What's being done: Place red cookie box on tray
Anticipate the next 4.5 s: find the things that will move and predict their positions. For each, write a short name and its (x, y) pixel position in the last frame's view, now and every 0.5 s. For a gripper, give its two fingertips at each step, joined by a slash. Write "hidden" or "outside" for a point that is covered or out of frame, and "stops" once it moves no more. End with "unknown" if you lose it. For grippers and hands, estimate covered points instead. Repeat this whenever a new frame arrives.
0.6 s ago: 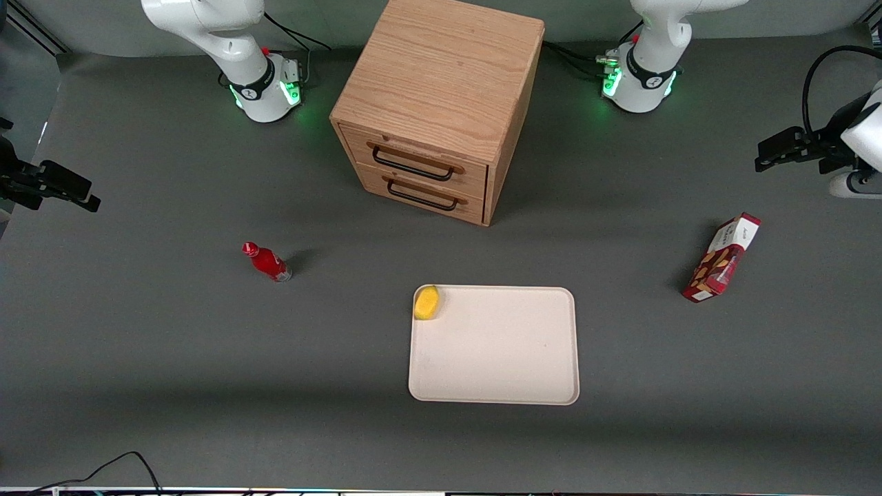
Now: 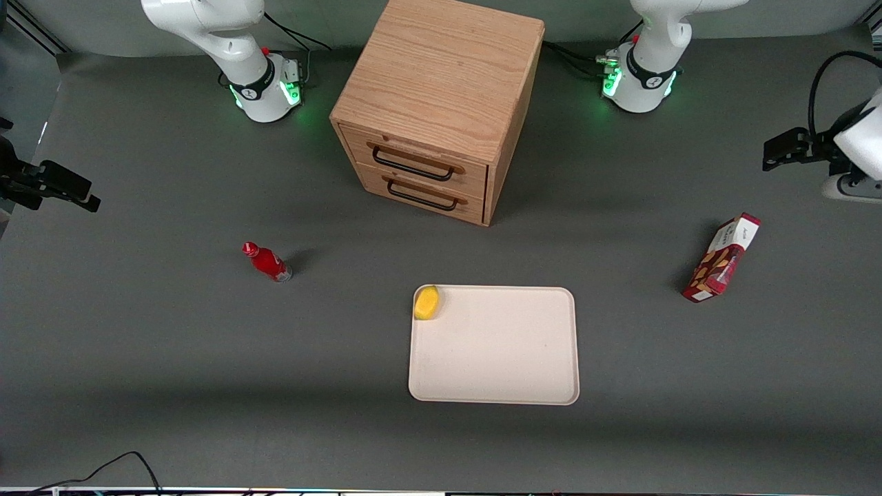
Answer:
red cookie box: (722, 258) (722, 258) (723, 257) (737, 243) (741, 234) (606, 290) (561, 321) stops
right gripper: (766, 145)/(765, 167) (740, 197)/(745, 214) (715, 246)/(725, 259) (733, 230)/(739, 247) (739, 220)/(742, 239) (597, 286)/(610, 292) (550, 320)/(567, 320) (578, 301)/(589, 306) (681, 211)/(681, 228) (755, 136)/(754, 158)

